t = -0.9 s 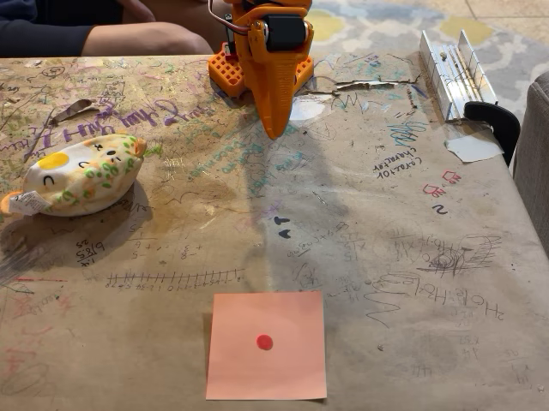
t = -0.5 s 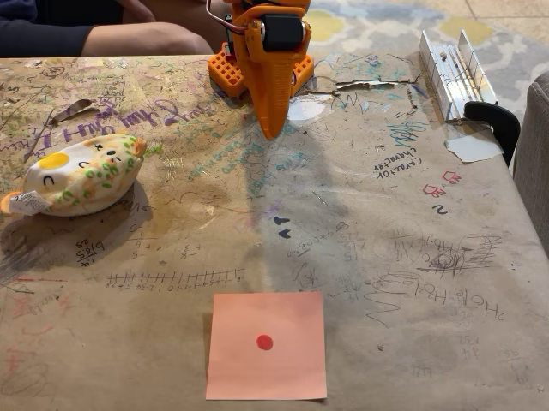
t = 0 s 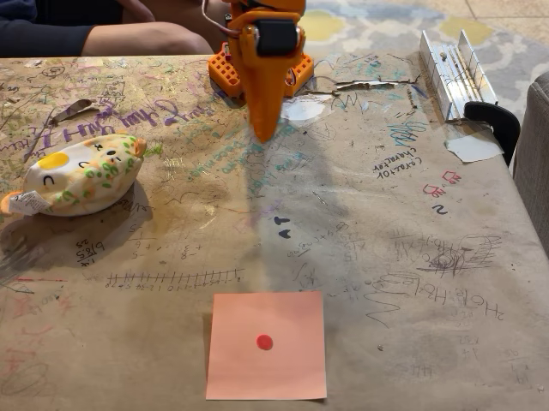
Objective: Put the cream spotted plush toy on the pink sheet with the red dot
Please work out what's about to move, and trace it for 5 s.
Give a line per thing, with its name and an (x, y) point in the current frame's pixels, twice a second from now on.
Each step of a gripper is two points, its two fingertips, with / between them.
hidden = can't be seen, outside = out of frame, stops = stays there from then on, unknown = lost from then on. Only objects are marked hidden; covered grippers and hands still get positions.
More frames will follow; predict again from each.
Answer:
cream spotted plush toy: (81, 176) (81, 176) (81, 176) (81, 176) (81, 176) (83, 174) (81, 166) hidden hidden (204, 13) (169, 277)
gripper: (271, 143)/(271, 143) (133, 136)/(125, 156) (99, 139)/(108, 175) (59, 152)/(66, 189) (78, 169)/(88, 207) (88, 179)/(95, 199) (110, 169)/(111, 170) (257, 16)/(258, 15) outside outside (204, 103)/(229, 103)

